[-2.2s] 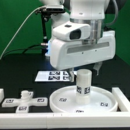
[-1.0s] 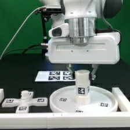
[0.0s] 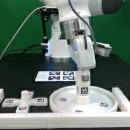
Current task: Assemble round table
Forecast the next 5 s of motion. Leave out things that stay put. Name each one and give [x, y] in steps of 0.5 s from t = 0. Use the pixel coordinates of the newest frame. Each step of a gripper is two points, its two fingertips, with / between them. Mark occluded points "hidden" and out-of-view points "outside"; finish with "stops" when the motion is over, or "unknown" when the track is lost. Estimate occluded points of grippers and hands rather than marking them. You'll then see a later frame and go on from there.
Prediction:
gripper: [83, 77]/[86, 81] [76, 78]/[92, 80] [75, 80]/[98, 78] [78, 81]/[97, 77] [80, 83]/[92, 77] [82, 84]/[88, 79] [81, 83]/[90, 80] [77, 83]/[92, 82] [76, 83]/[90, 83] [76, 82]/[87, 84] [72, 83]/[95, 82]

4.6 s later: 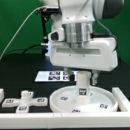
gripper: [74, 81]/[91, 83] [72, 83]/[94, 82] [75, 84]/[92, 79] [80, 84]/[91, 78] [81, 82]/[91, 79] [78, 81]/[92, 81] [76, 81]/[91, 82] [78, 80]/[87, 83] [80, 79]/[84, 83] [83, 78]/[83, 83] [86, 79]/[80, 83]

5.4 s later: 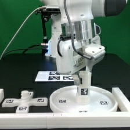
gripper: [87, 79]/[81, 83] [89, 67]/[83, 72] [90, 68]/[84, 73] [89, 68]/[84, 73] [76, 65]/[80, 68] [72, 65]/[83, 67] [44, 73]/[64, 73] [32, 76]/[55, 74] [14, 82]/[37, 81] [10, 88]/[33, 88] [13, 90]/[36, 91]

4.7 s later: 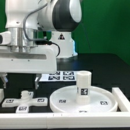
white cross-shaped table base: [25, 102] [25, 102] [25, 102] [25, 102] [25, 102] [25, 102] [25, 102] [25, 102] [25, 102] [23, 102] [24, 92]
gripper: [9, 88]/[32, 89] [19, 90]/[41, 90] [13, 87]/[35, 86] [16, 88]/[38, 89] [16, 86]/[37, 86] [13, 89]/[34, 89] [18, 87]/[38, 89] [15, 91]/[35, 93] [15, 95]/[35, 97] [20, 95]/[28, 96] [20, 93]/[27, 94]

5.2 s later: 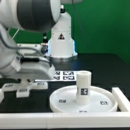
white cross-shaped table base: [25, 86] [24, 77] [17, 74] [15, 75] [20, 80] [26, 85] [24, 97] [24, 101] stops
gripper: [22, 80]/[29, 81] [22, 72]/[30, 72] [15, 70]/[23, 70] [7, 70]/[15, 71] [19, 84]/[26, 86] [25, 89]/[32, 90] [20, 88]/[37, 92] [19, 78]/[39, 81] [12, 77]/[36, 79] [5, 78]/[31, 80] [15, 77]/[42, 75]

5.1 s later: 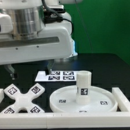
white cross-shaped table base: [24, 101] [24, 101] [24, 101] [24, 101] [24, 101] [24, 101] [24, 101] [24, 101] [24, 100] [31, 73] [33, 68]
gripper: [17, 78]/[43, 75] [20, 81]/[46, 77] [15, 90]/[41, 86] [8, 97]/[34, 95] [9, 98]/[34, 97] [10, 101]/[35, 100] [11, 103]/[36, 102] [12, 104]/[36, 103] [15, 104]/[32, 103] [24, 76]/[41, 75] [26, 72]/[43, 70]

